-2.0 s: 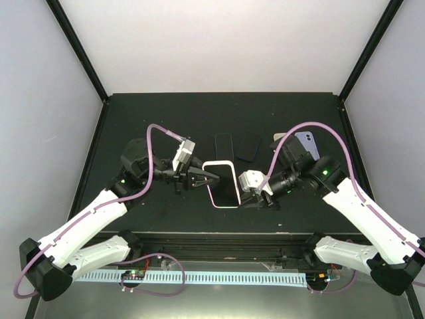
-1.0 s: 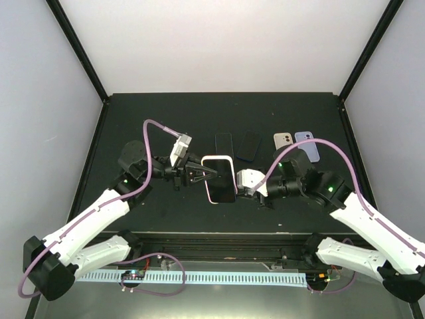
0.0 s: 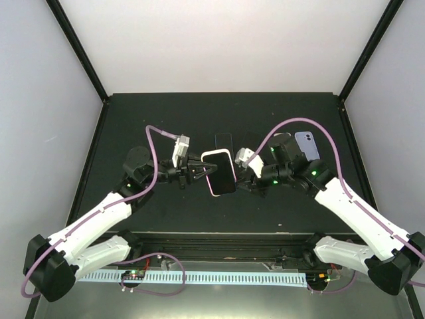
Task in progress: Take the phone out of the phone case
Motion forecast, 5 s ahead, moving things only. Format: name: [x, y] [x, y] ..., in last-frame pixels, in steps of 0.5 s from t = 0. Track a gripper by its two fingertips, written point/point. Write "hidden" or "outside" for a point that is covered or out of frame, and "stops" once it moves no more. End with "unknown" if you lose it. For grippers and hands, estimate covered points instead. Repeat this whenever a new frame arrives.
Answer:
pink phone case: [219, 172] [220, 172] [223, 169] [233, 169] [260, 169] [268, 173] [267, 175] [266, 173] [265, 173] [264, 172] [263, 170]
blue phone with black screen: [220, 173] [220, 172] [223, 169] [233, 169] [260, 169] [267, 173] [267, 174] [265, 173] [264, 173] [263, 172] [261, 170]
robot's left gripper: [217, 167]/[217, 168] [217, 167]/[217, 168] [220, 160]/[220, 161] [196, 143]/[209, 150] [236, 178]/[249, 188] [247, 179]/[259, 191] [255, 177]/[266, 189] [253, 180]/[261, 193] [256, 175]/[264, 187] [255, 175]/[261, 184] [255, 177]/[258, 181]
robot's right gripper: [233, 184]/[236, 177] [231, 183]/[234, 172] [229, 175]/[229, 174] [238, 181]/[238, 180] [264, 179]/[265, 179] [269, 181]/[270, 181] [267, 183]/[268, 183] [266, 182]/[267, 183] [264, 182]/[265, 182] [262, 180]/[263, 180] [261, 177]/[261, 178]

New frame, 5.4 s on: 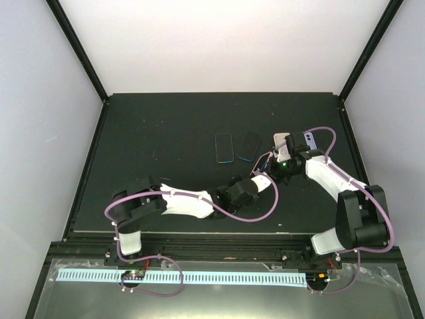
pink phone case: [262, 169] [262, 168] [259, 167] [263, 160] [277, 146] [280, 140] stops
blue phone with black screen: [260, 168] [258, 167] [255, 165] [248, 157] [229, 154] [205, 147] [195, 148] [190, 152] [194, 154] [196, 155] [197, 156]
robot's left gripper: [254, 176]/[256, 178] [253, 175]/[254, 176] [248, 176]/[250, 177] [242, 166]/[243, 167] [222, 165]/[223, 166] [199, 156]/[200, 157] [195, 154]/[196, 155] [192, 158]/[192, 158] [197, 155]/[199, 158] [197, 157]/[204, 170] [194, 156]/[210, 168]
robot's right gripper: [260, 176]/[260, 177] [259, 174]/[260, 175] [256, 176]/[256, 176] [267, 169]/[268, 169] [279, 155]/[280, 155] [282, 148]/[283, 148] [280, 149]/[281, 149] [281, 149]/[282, 149] [281, 149]/[282, 149] [280, 150]/[281, 150] [287, 147]/[288, 147]

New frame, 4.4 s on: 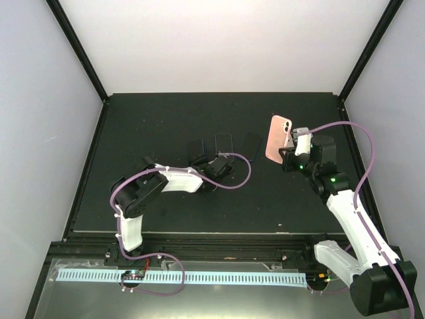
pink phone case: [278, 140] [278, 140] [277, 140] [271, 143] [269, 144] [269, 147] [261, 143] [263, 144] [266, 147] stops
black phone with blue edge: [249, 146] [249, 146] [249, 146] [249, 146] [249, 146] [249, 146] [245, 144] [240, 145] stops
robot's left gripper: [197, 156]/[204, 168] [195, 157]/[210, 170] [185, 155]/[202, 170] [180, 154]/[198, 169] [180, 154]/[197, 168] [180, 154]/[197, 169] [180, 154]/[197, 168] [180, 153]/[197, 168] [180, 153]/[197, 168] [171, 149]/[191, 163] [147, 143]/[175, 151]
robot's right gripper: [280, 150]/[281, 150] [286, 148]/[287, 148] [289, 147]/[290, 146] [274, 150]/[275, 150] [272, 151]/[273, 151] [272, 154]/[273, 154] [265, 149]/[266, 149] [266, 151]/[268, 151] [273, 148]/[281, 149] [286, 136]/[295, 135] [290, 131]/[317, 126]

